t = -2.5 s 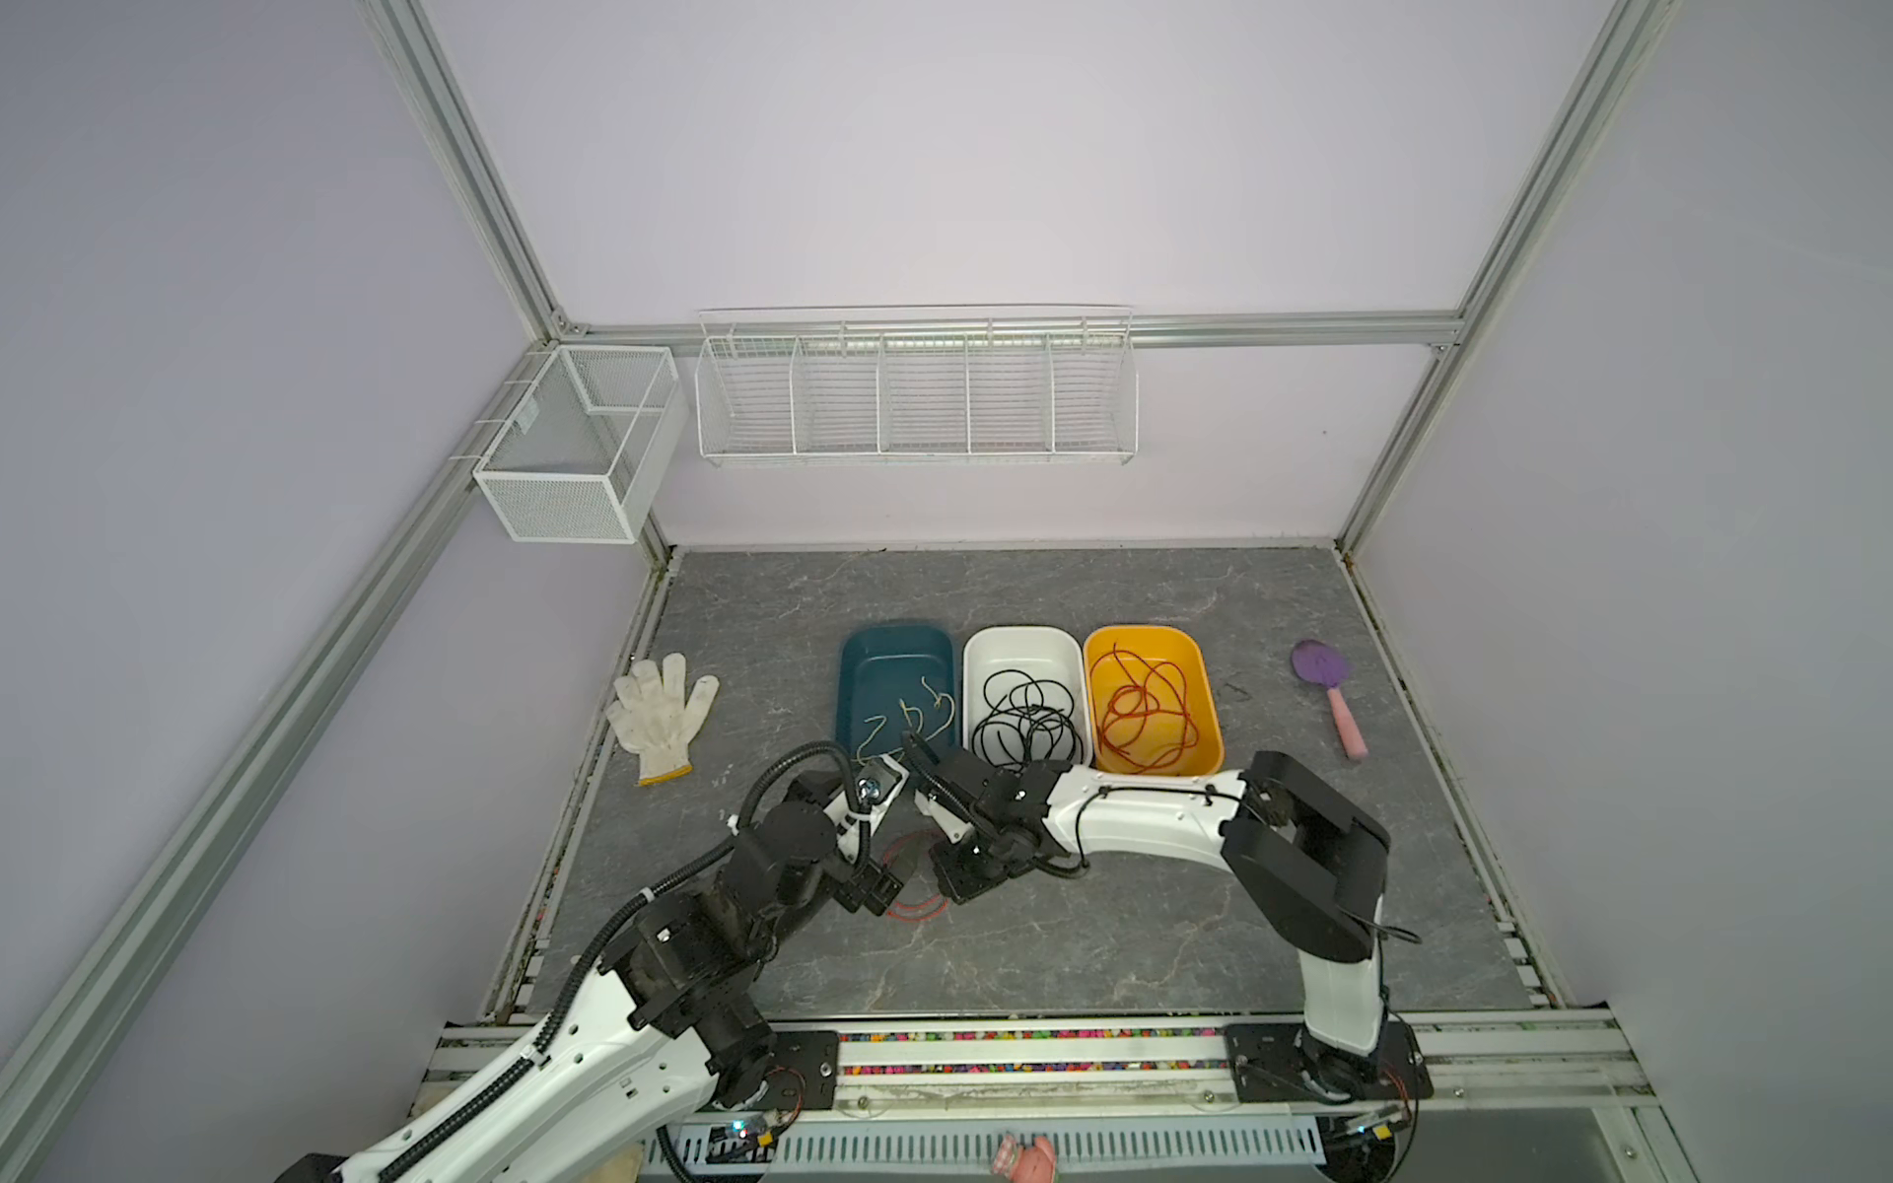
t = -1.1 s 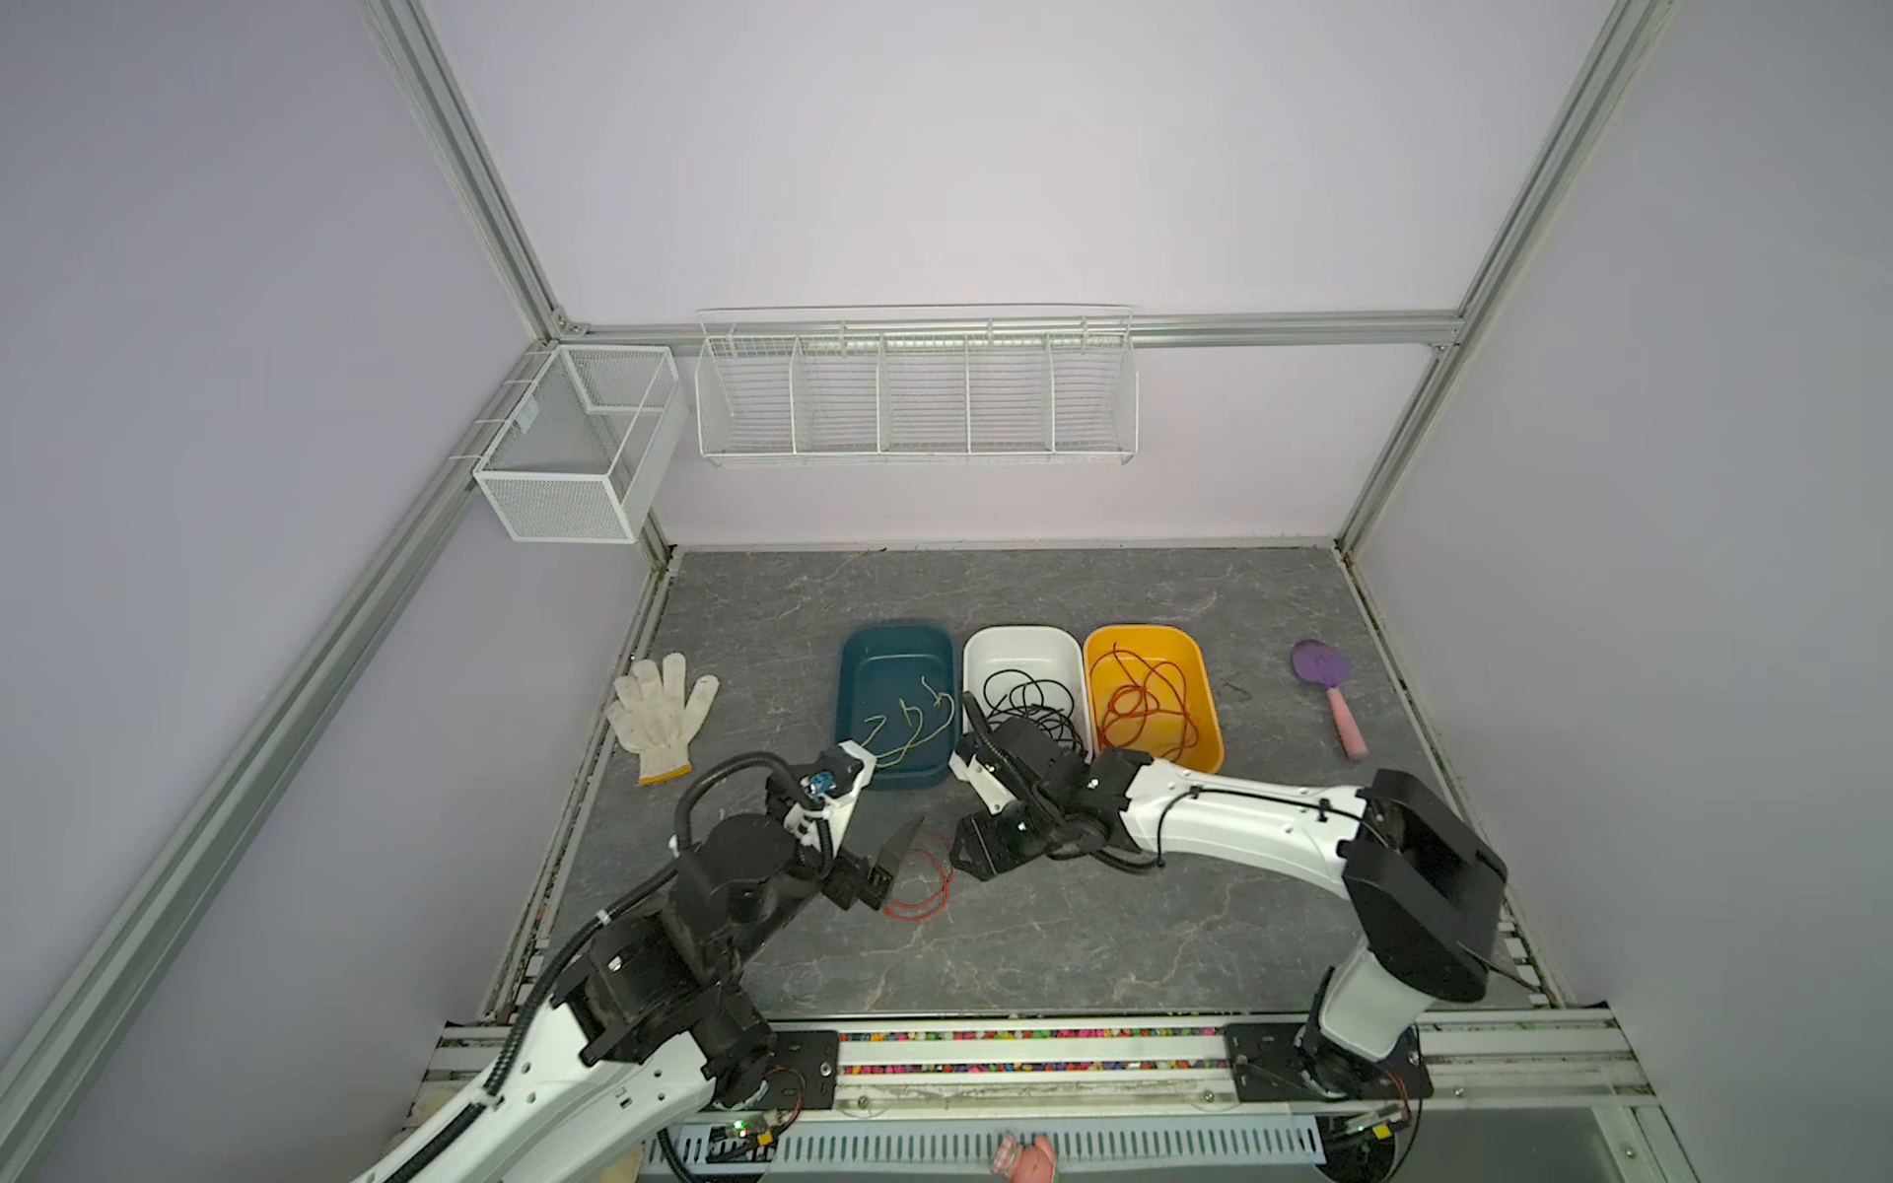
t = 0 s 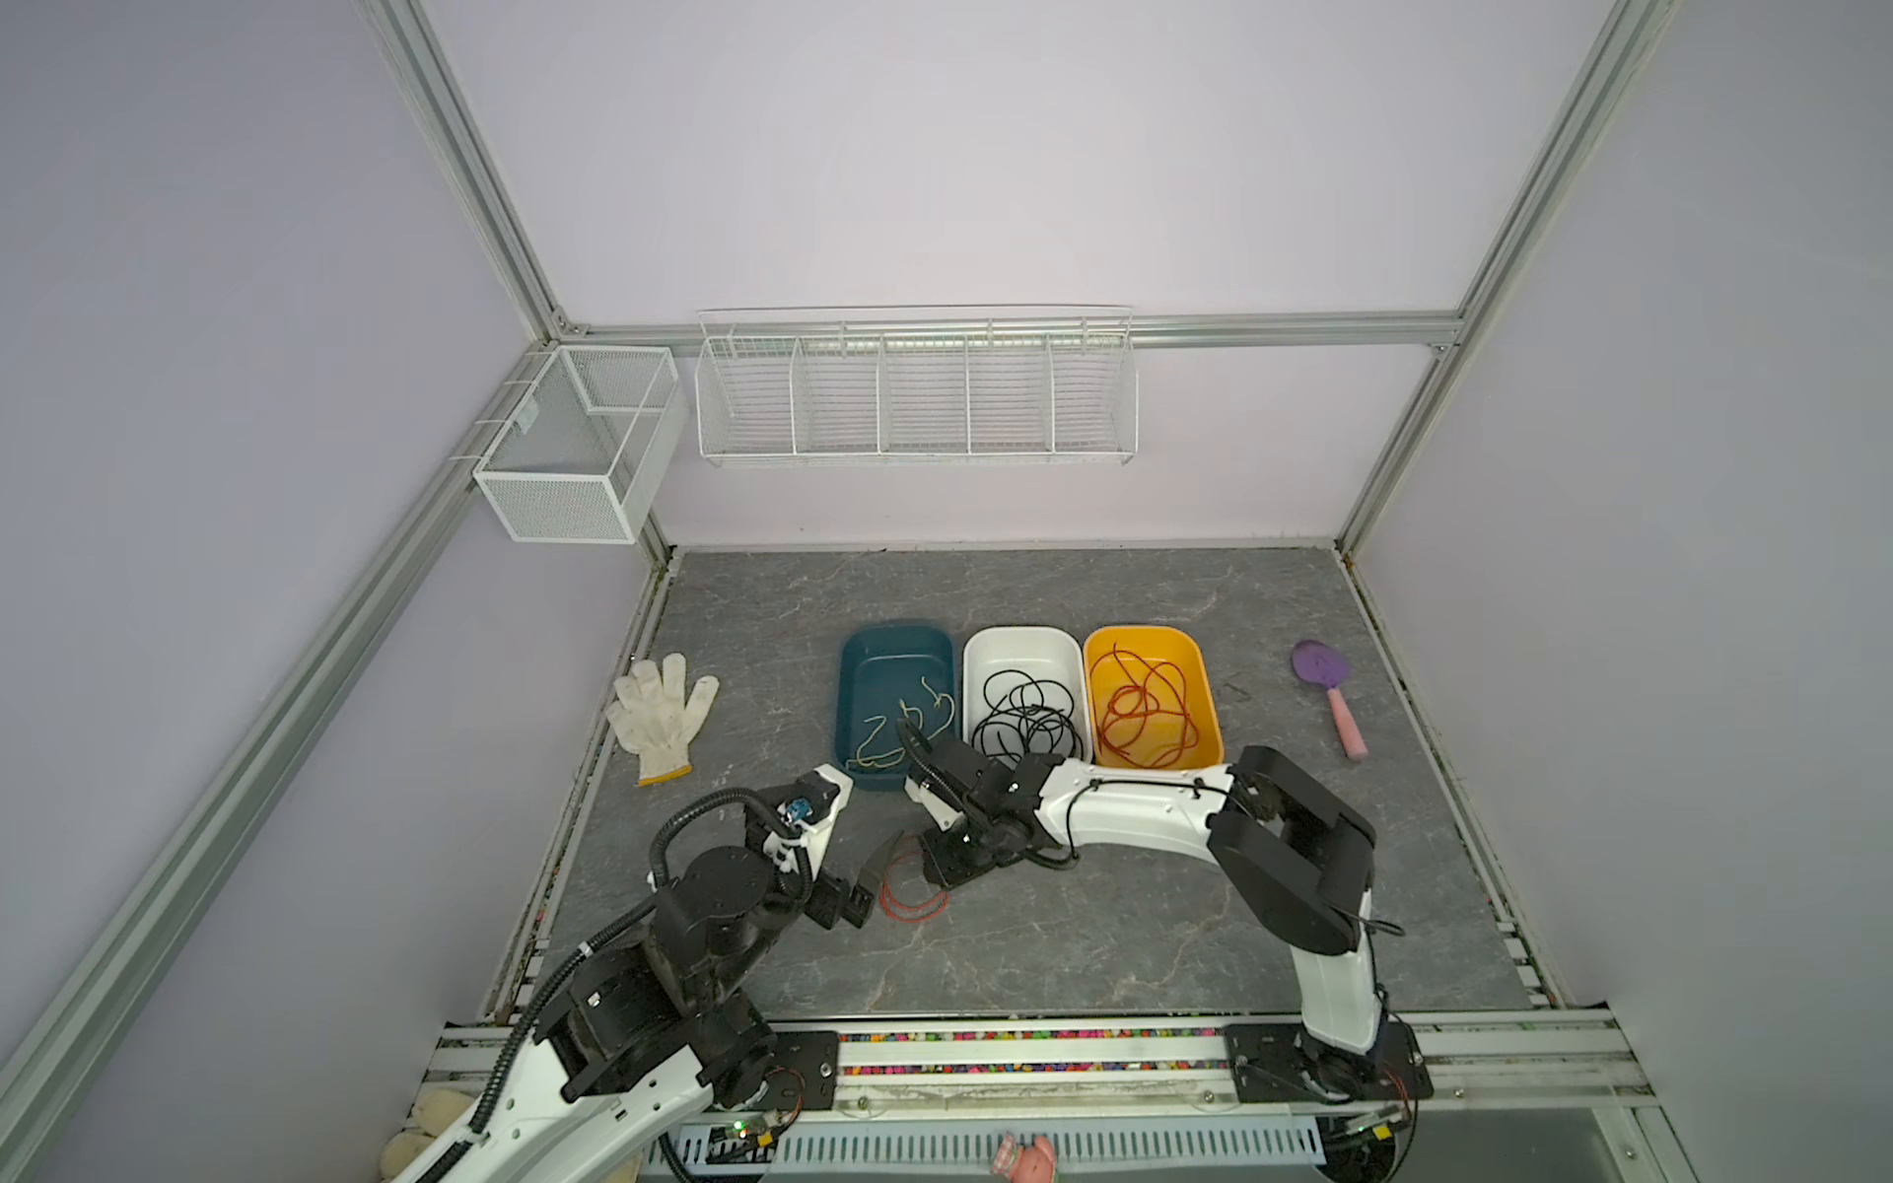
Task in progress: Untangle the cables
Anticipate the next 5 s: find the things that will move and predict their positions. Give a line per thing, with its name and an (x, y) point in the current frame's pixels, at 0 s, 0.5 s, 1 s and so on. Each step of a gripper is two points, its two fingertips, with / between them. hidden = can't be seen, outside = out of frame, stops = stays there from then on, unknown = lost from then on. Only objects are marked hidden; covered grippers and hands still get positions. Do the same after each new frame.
red cable: (914, 881) (929, 852) (1009, 790) (1133, 707) (1145, 719) stops
left gripper: (896, 837)/(843, 813) (900, 835)/(845, 813) (925, 845)/(874, 817) (964, 864)/(920, 822) (1006, 828)/(961, 787) (1045, 804)/(998, 761) (1049, 805)/(1003, 764) (1047, 808)/(1003, 767) (1041, 806)/(996, 766) (1010, 783)/(962, 751) (979, 760)/(928, 736)
right gripper: (929, 875)/(923, 864) (958, 850)/(954, 840) (1043, 797)/(1040, 788) (1165, 725)/(1162, 716) (1195, 719)/(1192, 710) (1189, 706)/(1186, 697) (1175, 702)/(1172, 693) (1168, 708)/(1166, 697) (1171, 713)/(1174, 690) (1199, 715)/(1200, 681) (1228, 718)/(1226, 672)

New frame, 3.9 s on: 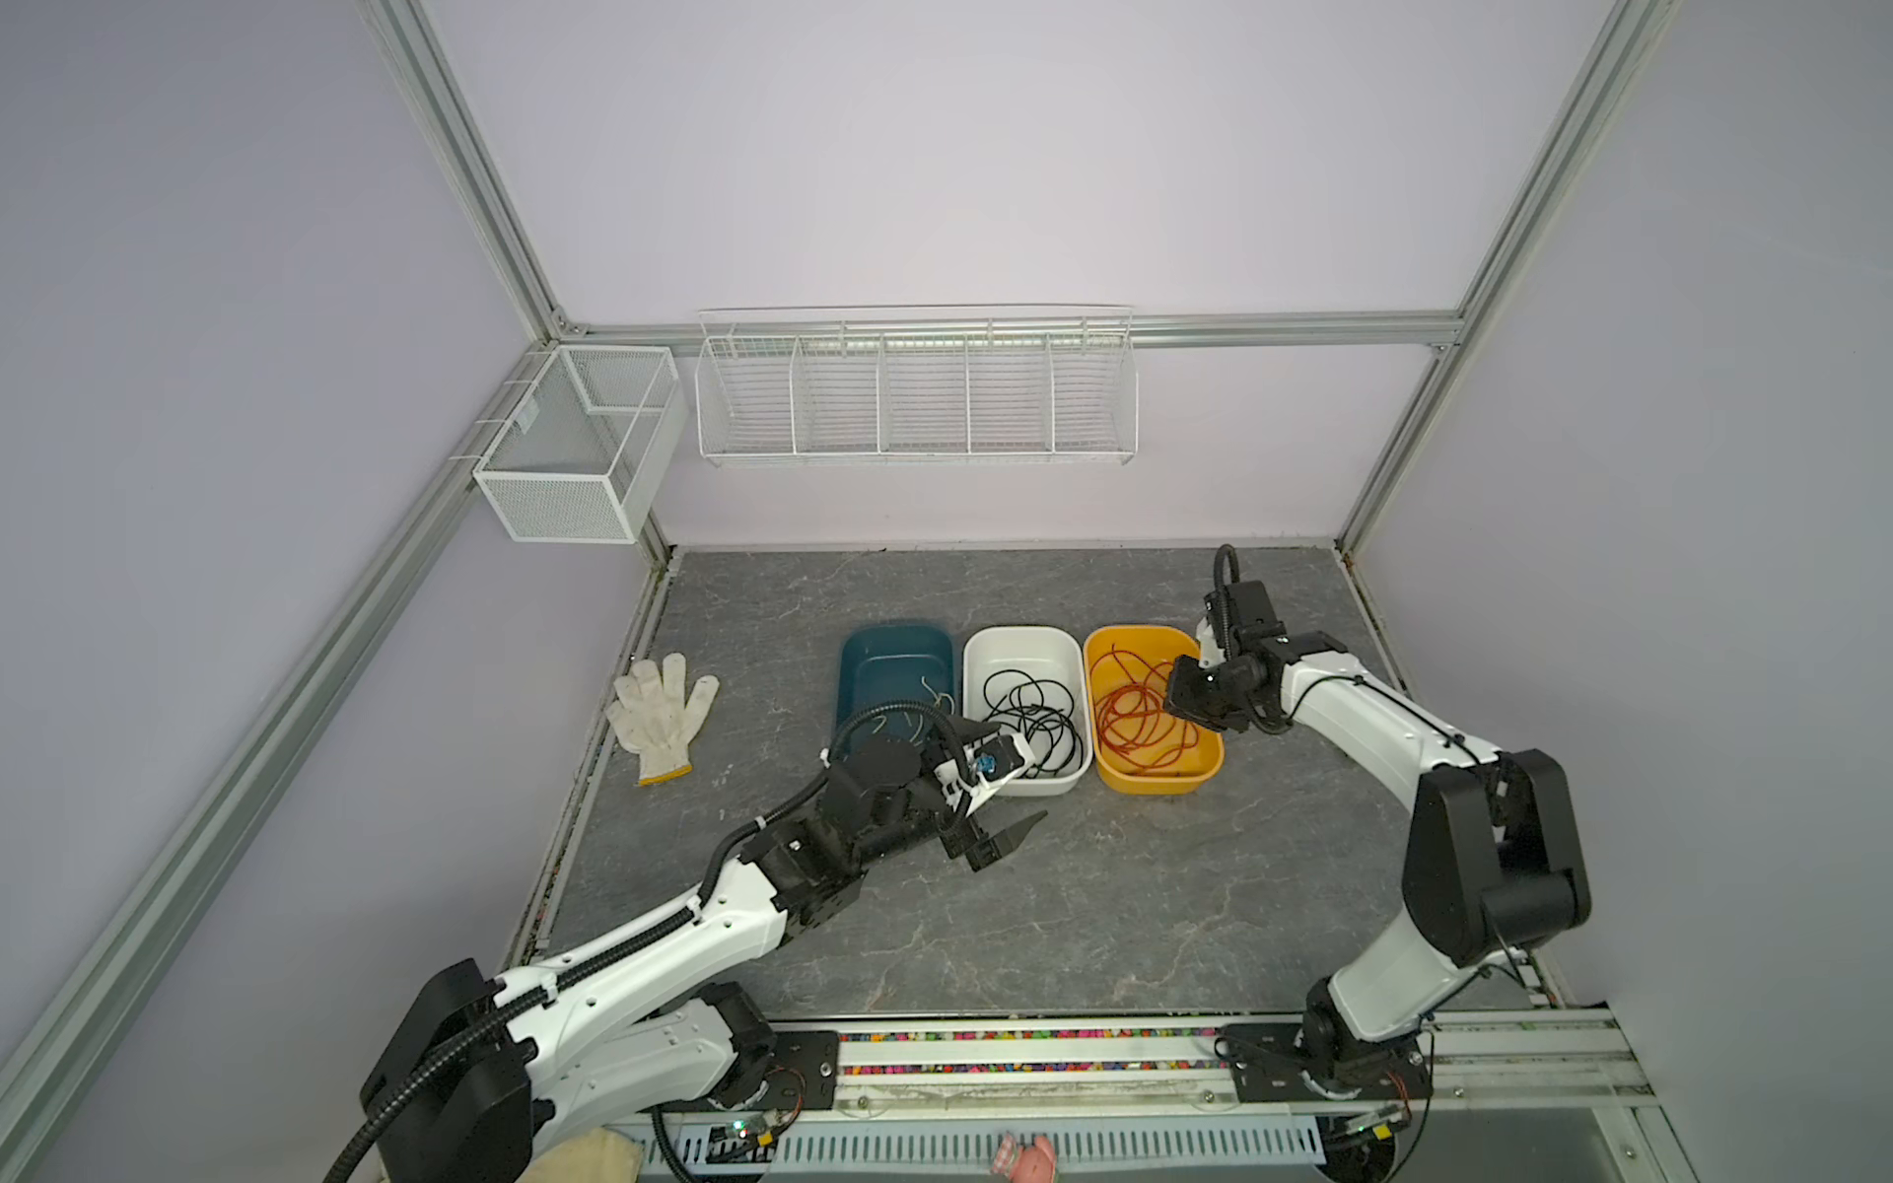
left gripper: (1047, 810)/(1003, 769) (1016, 788)/(969, 754) (986, 765)/(934, 739) (940, 746)/(885, 728) (861, 722)/(799, 716) (793, 704)/(731, 701) (778, 701)/(719, 698) stops
right gripper: (1165, 713)/(1168, 692) (1194, 715)/(1195, 683) (1222, 717)/(1221, 674) (1252, 736)/(1247, 681) (1272, 763)/(1269, 701) (1322, 769)/(1272, 745) (1307, 725)/(1257, 713) (1310, 715)/(1260, 708) (1318, 709)/(1268, 704) (1316, 707)/(1266, 704) (1301, 701)/(1251, 701)

